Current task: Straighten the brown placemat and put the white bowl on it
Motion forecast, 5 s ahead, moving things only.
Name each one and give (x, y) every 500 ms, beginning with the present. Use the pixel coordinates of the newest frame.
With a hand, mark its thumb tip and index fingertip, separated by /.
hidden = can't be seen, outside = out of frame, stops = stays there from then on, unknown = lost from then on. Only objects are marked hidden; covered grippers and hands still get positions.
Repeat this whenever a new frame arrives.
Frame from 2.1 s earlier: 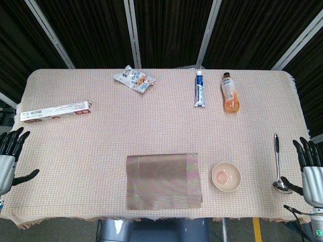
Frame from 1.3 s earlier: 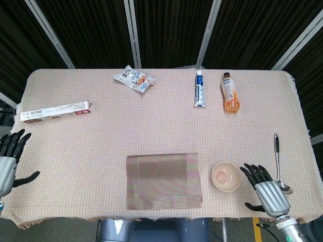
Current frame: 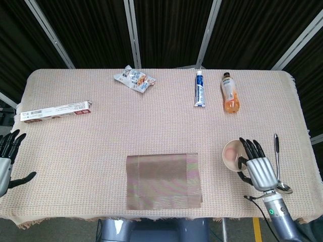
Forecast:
white bowl: (238, 155) (252, 134) stops
left robot hand: (35, 172)/(26, 134) (35, 172)/(25, 133) (37, 172)/(28, 134) (61, 180)/(61, 144) (103, 201)/(116, 186) (114, 209)/(129, 199) (120, 208)/(134, 197) (125, 207)/(139, 198) (128, 205)/(140, 197) (129, 205)/(141, 197) (133, 199)/(141, 194)
right robot hand: (239, 172)/(240, 167) (253, 149)/(254, 146) (252, 156)/(253, 124) (256, 168)/(263, 132) (260, 178)/(266, 142) stops

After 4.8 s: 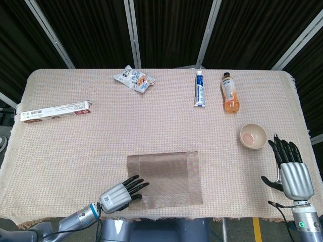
brown placemat: (164, 180) (164, 179) (163, 174) (157, 157) (145, 149) stops
left robot hand: (129, 205)/(141, 197) (138, 191)/(141, 189) (134, 157)/(137, 154) (114, 122)/(115, 115) (90, 128)/(88, 114) (64, 141)/(54, 105) (47, 154)/(34, 116) (49, 156)/(39, 118) (52, 158)/(42, 119) (53, 158)/(43, 120) (53, 159)/(44, 121)
right robot hand: (261, 176)/(269, 141) (261, 177)/(269, 141) (261, 176)/(269, 140) (261, 175)/(268, 139) (256, 177)/(260, 141) (234, 184)/(228, 150) (206, 182)/(192, 156) (198, 176)/(185, 160) (198, 176)/(185, 161) (194, 173)/(182, 158) (193, 171)/(185, 159)

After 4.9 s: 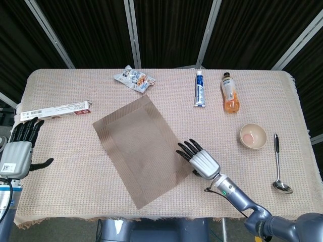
brown placemat: (144, 149) (146, 154) (165, 163) (175, 154) (178, 148) (181, 144) stops
left robot hand: (53, 159)/(44, 120) (54, 160)/(45, 122) (55, 161)/(46, 123) (54, 160)/(46, 122) (63, 162)/(61, 125) (77, 164)/(82, 131) (102, 167)/(115, 143) (116, 165)/(129, 147) (124, 165)/(137, 148) (128, 164)/(140, 149) (131, 163)/(141, 152)
right robot hand: (193, 171)/(184, 157) (191, 172)/(188, 167) (214, 174)/(209, 169) (212, 140)/(209, 136) (228, 138)/(224, 119) (247, 143)/(245, 111) (261, 168)/(271, 132) (262, 174)/(274, 139) (263, 173)/(277, 138) stops

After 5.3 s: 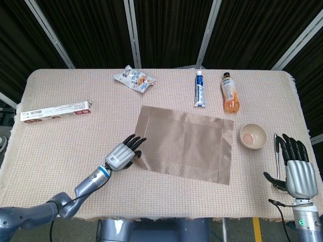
white bowl: (253, 136) (253, 136) (253, 136) (253, 136) (253, 136) (253, 136) (253, 136) (253, 136) (249, 131) (217, 130) (175, 146)
brown placemat: (182, 144) (180, 150) (169, 160) (159, 166) (155, 167) stops
left robot hand: (133, 162)/(139, 156) (135, 168)/(139, 166) (128, 184)/(131, 184) (116, 188)/(119, 188) (96, 189)/(108, 172) (74, 170)/(79, 136) (60, 154)/(55, 117) (52, 150)/(42, 112) (54, 150)/(44, 113) (56, 152)/(47, 114) (52, 150)/(43, 113)
right robot hand: (264, 172)/(278, 137) (263, 172)/(277, 137) (261, 174)/(274, 137) (260, 174)/(272, 138) (258, 175)/(267, 139) (255, 168)/(260, 134) (253, 159)/(255, 134) (251, 151)/(252, 140) (246, 145)/(247, 142) (219, 146)/(219, 142) (181, 155)/(178, 151)

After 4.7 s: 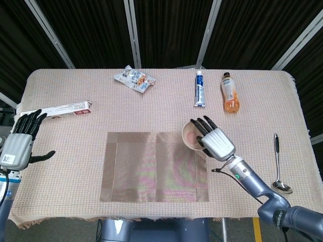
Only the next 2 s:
white bowl: (196, 135) (160, 154) (153, 161) stops
left robot hand: (55, 151)/(46, 113) (50, 150)/(41, 112) (52, 151)/(42, 113) (52, 151)/(43, 113) (41, 155)/(31, 117)
right robot hand: (202, 148)/(201, 144) (166, 159)/(163, 155) (159, 166)/(155, 162) (165, 166)/(153, 158) (225, 159)/(209, 129)

